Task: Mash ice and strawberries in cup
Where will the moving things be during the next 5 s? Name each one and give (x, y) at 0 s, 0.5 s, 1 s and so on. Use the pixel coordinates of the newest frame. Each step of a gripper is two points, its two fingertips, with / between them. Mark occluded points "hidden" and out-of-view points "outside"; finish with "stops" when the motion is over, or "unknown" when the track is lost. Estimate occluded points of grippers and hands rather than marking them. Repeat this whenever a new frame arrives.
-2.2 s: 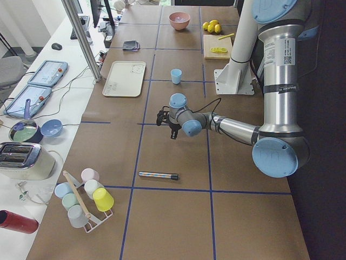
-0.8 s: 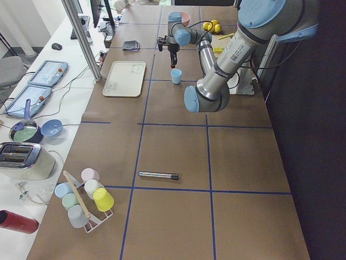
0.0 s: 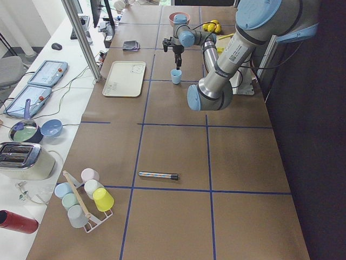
robot's left gripper: (178, 70)/(177, 64) (176, 79)/(176, 71) (156, 108)/(161, 98) (144, 149)/(151, 133) (147, 174)/(153, 157) (148, 181)/(152, 165) (152, 180)/(155, 165) (147, 179)/(151, 165) (148, 181)/(151, 167) (148, 181)/(151, 170) (149, 181)/(152, 171)

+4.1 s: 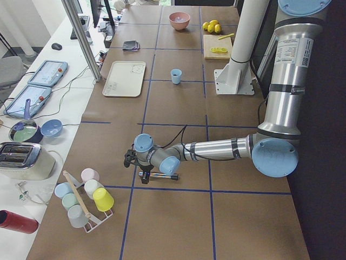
steel muddler with black tip: (158, 175) (158, 175) (158, 175) (156, 169) (146, 133) (135, 97) hidden hidden hidden (175, 57) (175, 60)
robot's left gripper: (148, 181)/(151, 167) (148, 181)/(151, 170) (150, 181)/(152, 171) (150, 176)/(151, 171) (137, 144)/(140, 140) (127, 96)/(131, 93) (137, 60)/(141, 59) (160, 43)/(164, 42) (165, 46)/(169, 46) (172, 51)/(176, 50) (173, 55)/(177, 54)

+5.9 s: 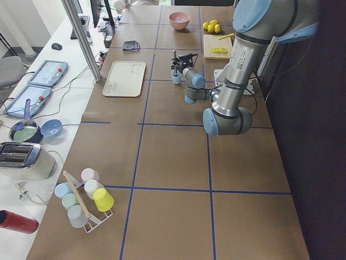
steel muddler with black tip: (175, 64) (175, 55) (174, 52) (170, 63) (162, 91) (157, 117) (159, 140) (161, 159) (163, 167) (165, 170) (166, 173)
robot's left gripper: (173, 59)/(177, 58) (173, 51)/(176, 50) (170, 44)/(174, 43) (164, 60)/(168, 60) (154, 88)/(158, 87) (148, 115)/(150, 113) (156, 143)/(157, 139) (152, 163)/(153, 159) (154, 171)/(155, 167) (158, 173)/(158, 169) (158, 177)/(159, 171)

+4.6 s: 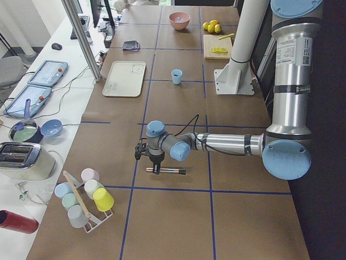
robot's left gripper: (158, 174)/(159, 170) (158, 177)/(160, 169) (157, 177)/(161, 162) (150, 182)/(156, 165) (155, 189)/(160, 169) stops
robot's right gripper: (182, 1)/outside (182, 1)/outside (182, 1)/outside (182, 1)/outside (182, 1)/outside (182, 1)/outside (182, 1)/outside (182, 1)/outside (179, 1)/outside (174, 1)/outside (174, 2)/outside

